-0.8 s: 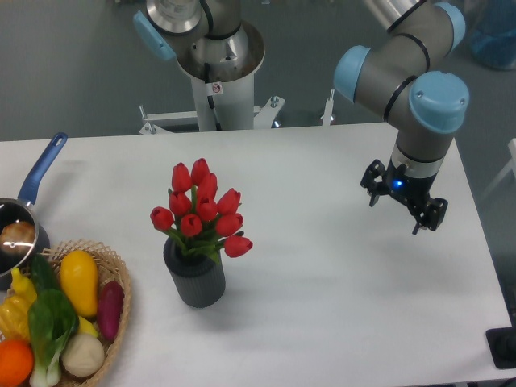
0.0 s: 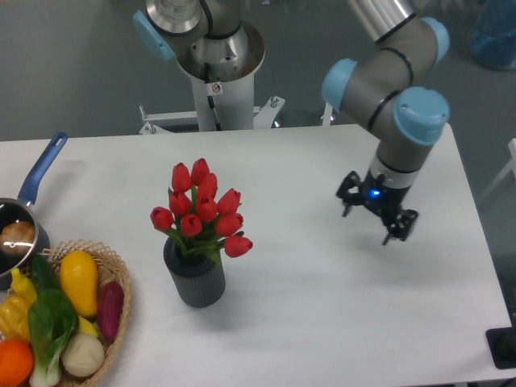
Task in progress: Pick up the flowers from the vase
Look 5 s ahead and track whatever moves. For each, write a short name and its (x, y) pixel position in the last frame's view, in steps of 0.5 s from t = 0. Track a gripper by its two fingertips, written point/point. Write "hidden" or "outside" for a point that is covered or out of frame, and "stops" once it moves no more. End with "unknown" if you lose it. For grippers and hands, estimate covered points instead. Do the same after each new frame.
red tulip bouquet: (201, 219) (201, 219) (201, 219) (201, 219) (199, 221) (196, 224) (190, 227) (181, 228) (181, 204) (186, 166) (197, 134)
gripper: (384, 241)/(347, 216) (323, 236)/(290, 208) (284, 210)/(251, 179) (248, 248)/(219, 210) (228, 258)/(199, 217) (220, 259)/(192, 217) (185, 253)/(169, 228) (175, 238)/(175, 238) (178, 223)/(178, 223) (187, 181)/(187, 181) (196, 146)/(194, 145)

